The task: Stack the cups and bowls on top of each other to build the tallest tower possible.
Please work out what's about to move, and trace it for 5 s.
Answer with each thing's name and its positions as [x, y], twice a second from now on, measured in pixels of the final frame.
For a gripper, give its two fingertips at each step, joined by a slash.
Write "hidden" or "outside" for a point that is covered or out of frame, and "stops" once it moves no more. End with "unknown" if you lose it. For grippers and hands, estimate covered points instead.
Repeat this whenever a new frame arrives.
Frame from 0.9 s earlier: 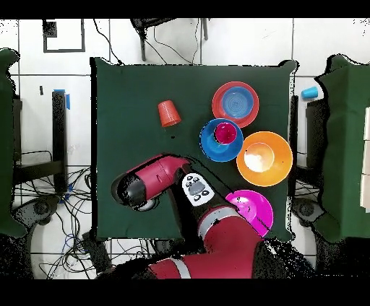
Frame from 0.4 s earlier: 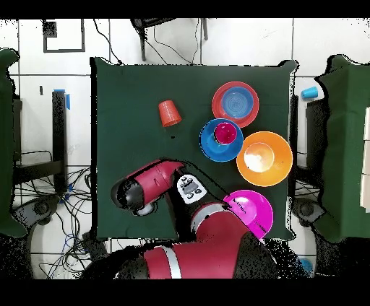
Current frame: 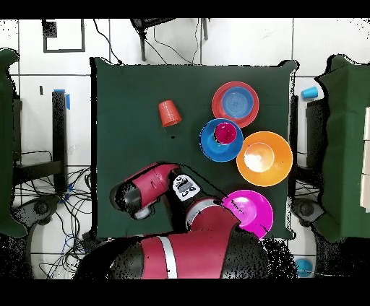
dark red cup: hidden hidden hidden hidden hidden hidden hidden [197, 154] [201, 152] [193, 149] [175, 150]
dark blue bowl: [221, 140] [221, 140] [221, 140] [221, 140] [221, 140] [221, 140] [221, 140] [225, 138] [229, 136] [224, 138] [221, 140]
pink cup: [225, 133] [225, 133] [225, 133] [225, 133] [225, 133] [225, 133] [225, 133] [231, 131] [240, 128] [235, 131] [232, 131]
gripper: [140, 206]/[150, 201] [140, 204]/[150, 199] [144, 201]/[144, 201] [144, 199]/[144, 199] [151, 192]/[151, 192] [171, 177]/[171, 177] [190, 165]/[190, 165] [206, 152]/[206, 152] [213, 148]/[213, 148] [212, 144]/[212, 144] [190, 144]/[190, 144]

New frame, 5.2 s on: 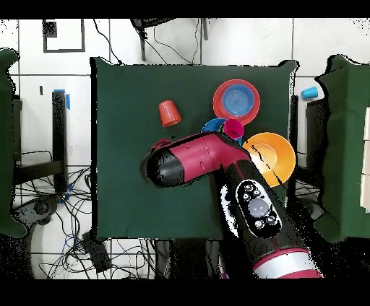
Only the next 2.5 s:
dark red cup: [162, 151] [167, 147] [182, 137] [207, 124] [223, 117] [231, 113]
gripper: [173, 147]/[173, 147] [177, 142]/[177, 142] [197, 133]/[197, 133] [224, 118]/[224, 118] [240, 110]/[240, 110] [244, 108]/[244, 108]

